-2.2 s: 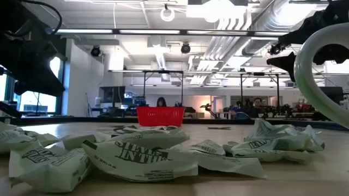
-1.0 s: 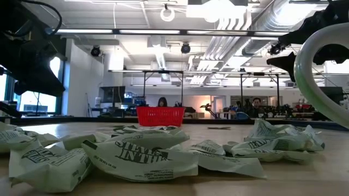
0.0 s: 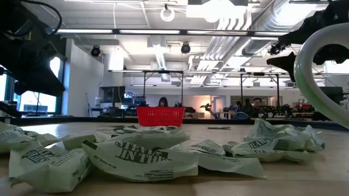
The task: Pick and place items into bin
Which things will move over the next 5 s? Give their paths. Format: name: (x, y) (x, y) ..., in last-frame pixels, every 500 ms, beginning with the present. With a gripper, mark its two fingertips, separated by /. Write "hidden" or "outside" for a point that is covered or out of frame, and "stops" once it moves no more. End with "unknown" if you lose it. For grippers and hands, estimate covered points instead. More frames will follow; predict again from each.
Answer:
green stevia packet: (219, 128) (219, 128) (219, 128) (219, 128) (219, 128) (219, 128) (219, 128) (219, 128) (213, 124) (183, 106) (165, 95)
robot's left gripper: (60, 95)/(63, 90) (69, 84)/(72, 76) (75, 79)/(80, 70) (77, 76)/(82, 67) (79, 73)/(84, 63) (79, 73)/(84, 64) (79, 74)/(83, 66) (76, 77)/(81, 69) (76, 77)/(81, 70) (76, 78)/(81, 70) (79, 73)/(83, 63)
robot's right gripper: (276, 59)/(266, 77) (276, 59)/(266, 77) (273, 60)/(264, 70) (299, 1)/(289, 26) (263, 22)/(262, 45) (240, 96)/(255, 102) (235, 133)/(233, 128) (219, 145)/(218, 141) (217, 140)/(218, 140) (171, 94)/(171, 94) (162, 105)/(164, 105)

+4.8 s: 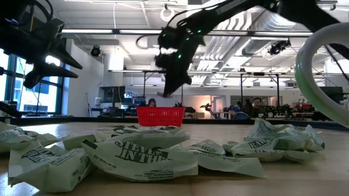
robot's left gripper: (78, 76)/(82, 67) (79, 73)/(83, 62) (80, 76)/(83, 64) (107, 81)/(109, 75) (110, 105)/(109, 104) (117, 122)/(113, 124) (116, 123)/(113, 125) (111, 126)/(108, 126) (119, 121)/(119, 122) (118, 121)/(115, 124) (119, 129)/(113, 132)
robot's right gripper: (165, 109)/(166, 110) (157, 97)/(164, 96) (172, 85)/(174, 83) (195, 67)/(197, 64) (214, 52)/(217, 49) (212, 49)/(217, 47) (236, 56)/(245, 60) (249, 80)/(250, 87) (250, 93)/(250, 95) stops

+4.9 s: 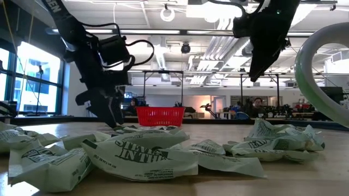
green stevia packet: (115, 126) (113, 126) (113, 126) (111, 126) (109, 125) (108, 126) (107, 128) stops
robot's left gripper: (120, 128)/(113, 132) (119, 129)/(117, 130) (122, 118)/(117, 120) (119, 127)/(114, 128) (118, 114)/(118, 114) (162, 92)/(162, 92) (155, 74)/(155, 70) (96, 84)/(97, 78) (75, 70)/(79, 68) (70, 71)/(74, 70) (70, 71)/(74, 70)
robot's right gripper: (249, 93)/(251, 96) (245, 91)/(250, 94) (245, 92)/(249, 94) (244, 93)/(248, 95) (254, 97)/(258, 98) (253, 98)/(256, 97) (240, 92)/(238, 92) (205, 123)/(196, 122) (169, 133)/(163, 128) (170, 141)/(163, 136) (174, 147)/(174, 147)

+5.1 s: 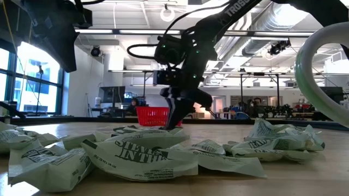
green stevia packet: (171, 128) (171, 84) hidden hidden hidden hidden hidden hidden hidden hidden hidden
green stevia packet: (154, 128) (154, 128) (154, 128) (154, 128) (154, 128) (152, 128) (155, 94) hidden hidden hidden hidden
robot's left gripper: (70, 71)/(74, 70) (81, 68)/(84, 67) (91, 73)/(97, 70) (125, 111)/(141, 106) (149, 124)/(164, 121) (145, 133)/(153, 133) (145, 95)/(146, 95) (161, 85)/(164, 84) (140, 77)/(142, 72) (41, 94)/(26, 90) (21, 108)/outside
robot's right gripper: (177, 145)/(176, 145) (163, 95)/(163, 95) (165, 96)/(167, 96) (211, 80)/(214, 80) (235, 95)/(241, 95) (233, 94)/(239, 94) (233, 94)/(240, 93) (232, 93)/(239, 92) (233, 94)/(238, 93) (232, 92)/(231, 91) (231, 117)/(228, 114)

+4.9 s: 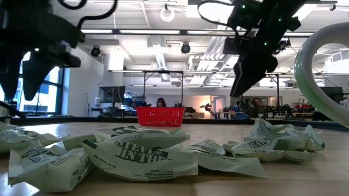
green stevia packet: (14, 131) (41, 116) (69, 102) (106, 85) (159, 86) hidden hidden hidden hidden hidden hidden
green stevia packet: (299, 131) (299, 131) (299, 131) (299, 131) (299, 131) (299, 131) (299, 131) (299, 131) (271, 124) (218, 98) (172, 104)
robot's left gripper: (26, 100)/(4, 98) (19, 126)/outside (20, 125)/(19, 125) (118, 89)/(117, 89) (159, 84)/(160, 83) (131, 71)/(131, 64) (73, 76)/(68, 69) (65, 84)/(59, 78) (69, 85)/(64, 80) (68, 86)/(64, 80) (72, 85)/(72, 78)
robot's right gripper: (232, 113)/(229, 111) (230, 119)/(227, 114) (226, 116)/(228, 112) (232, 119)/(233, 113) (238, 120)/(240, 113) (244, 123)/(240, 117) (308, 129)/(275, 130) (313, 159)/(279, 150) (293, 157)/(290, 156) (218, 116)/(218, 116) (171, 109)/(171, 109)

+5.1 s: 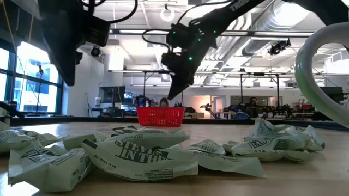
green stevia packet: (26, 135) (26, 135) (26, 135) (26, 135) (26, 135) (40, 129) (102, 99) (160, 69) hidden hidden hidden
robot's left gripper: (67, 84)/(67, 78) (45, 85)/(30, 80) (31, 116)/(12, 113) (19, 126)/outside (29, 131)/outside (33, 135)/(29, 136) (123, 101)/(123, 101) (166, 82)/(167, 82) (146, 81)/(150, 78) (127, 75)/(128, 71) (117, 79)/(116, 76)
robot's right gripper: (169, 109)/(169, 109) (186, 102)/(185, 105) (220, 104)/(214, 107) (242, 114)/(241, 116) (232, 112)/(232, 114) (231, 114)/(232, 113) (228, 92)/(234, 90) (233, 95)/(239, 93) (267, 102)/(255, 102) (323, 115)/(274, 120) (303, 140)/(274, 139)

